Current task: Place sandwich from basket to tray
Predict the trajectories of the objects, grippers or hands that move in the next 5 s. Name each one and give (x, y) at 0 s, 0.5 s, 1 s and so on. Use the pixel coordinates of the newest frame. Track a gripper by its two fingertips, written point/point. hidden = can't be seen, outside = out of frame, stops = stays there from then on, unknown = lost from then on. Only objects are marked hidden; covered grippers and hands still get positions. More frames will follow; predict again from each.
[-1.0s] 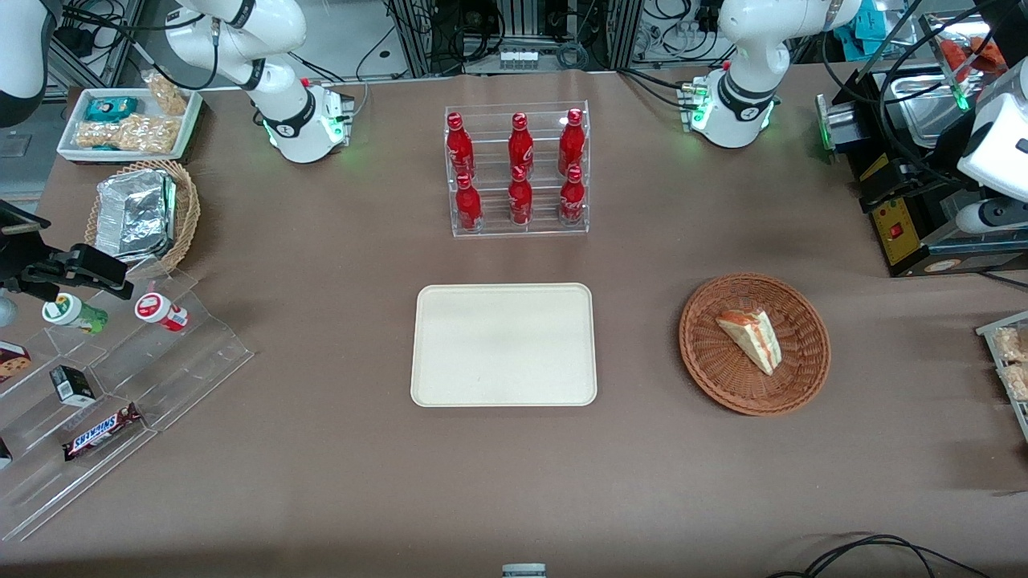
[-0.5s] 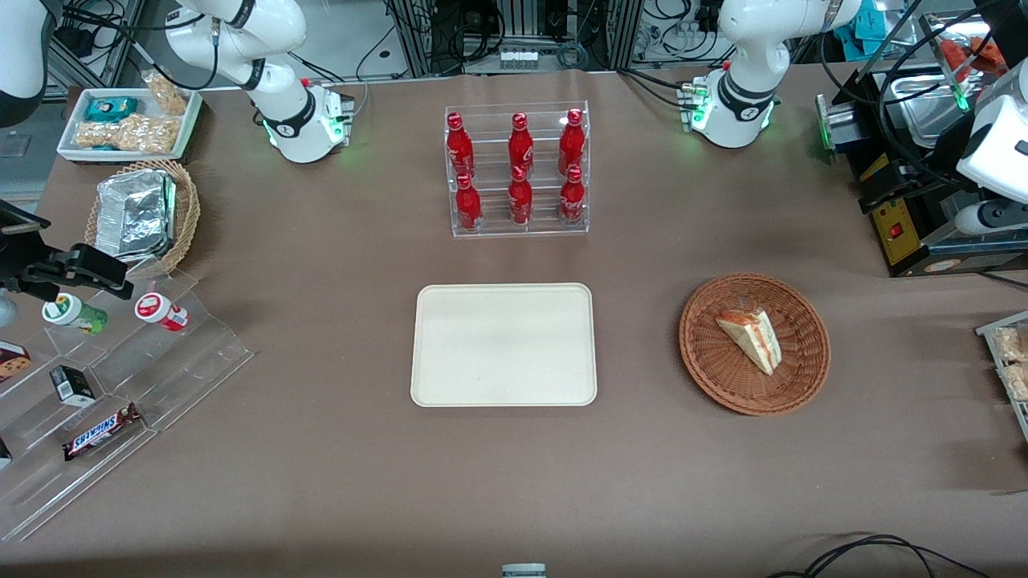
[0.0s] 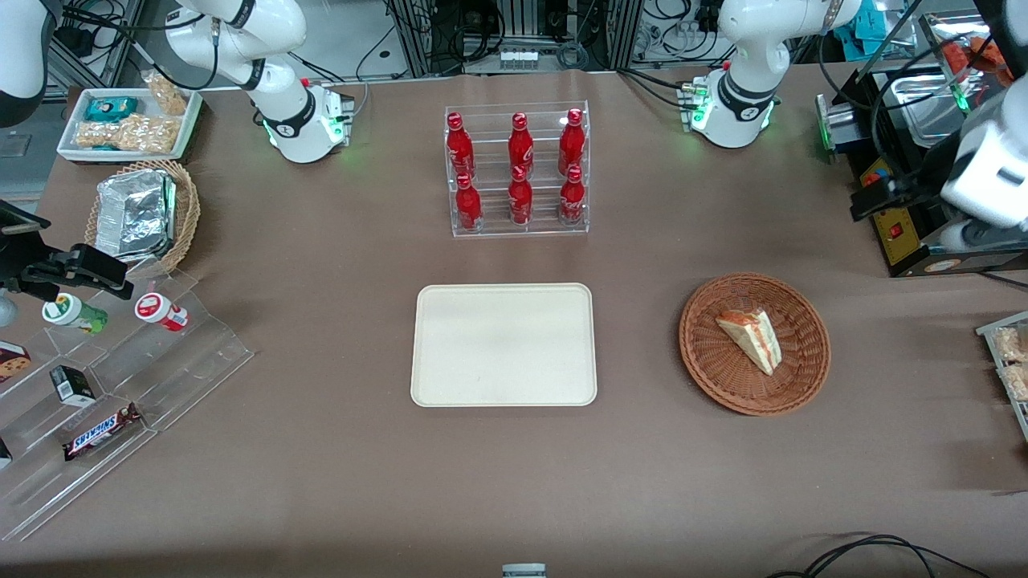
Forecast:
wedge sandwich: (752, 339) (752, 339) (752, 339) (752, 339) (752, 339) (752, 339) (695, 343) (639, 347) (576, 347) (522, 348) (509, 358)
gripper: (854, 217)/(918, 203) (800, 286)/(851, 266) (760, 322)/(799, 295) (752, 332)/(787, 302) (741, 337)/(774, 309) (742, 329)/(763, 309) (761, 340)/(770, 333) (679, 335)/(686, 331) (568, 321)/(575, 320) (519, 329)/(528, 329) (499, 344)/(517, 341)

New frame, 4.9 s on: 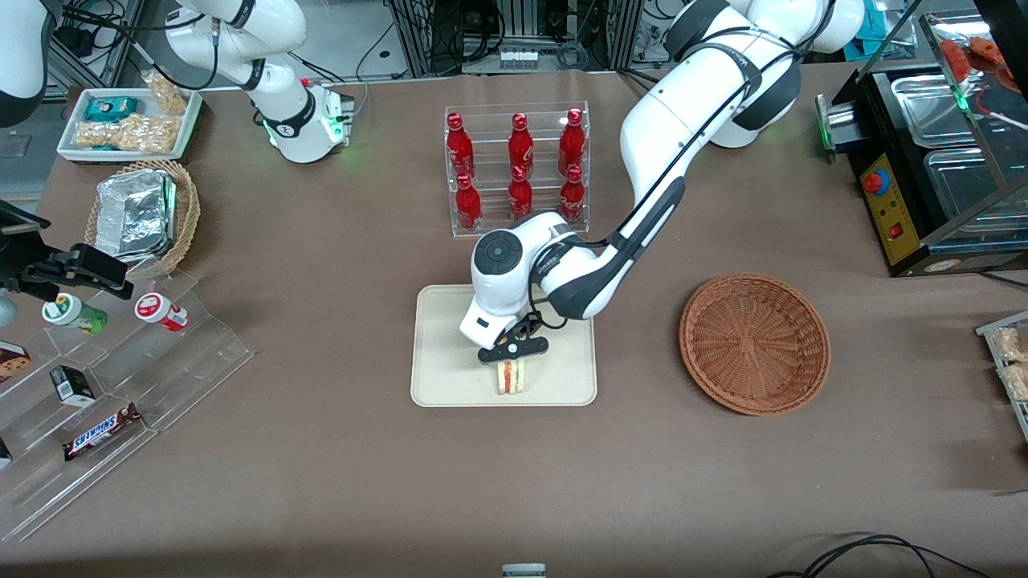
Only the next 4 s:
gripper: (502, 343)/(516, 341) (490, 349)/(531, 337) (538, 341)/(585, 320) (670, 272)/(730, 256) (825, 210)/(889, 196) (863, 192)/(929, 176) (876, 194)/(944, 179) (866, 175)/(937, 161) (866, 177)/(935, 164)

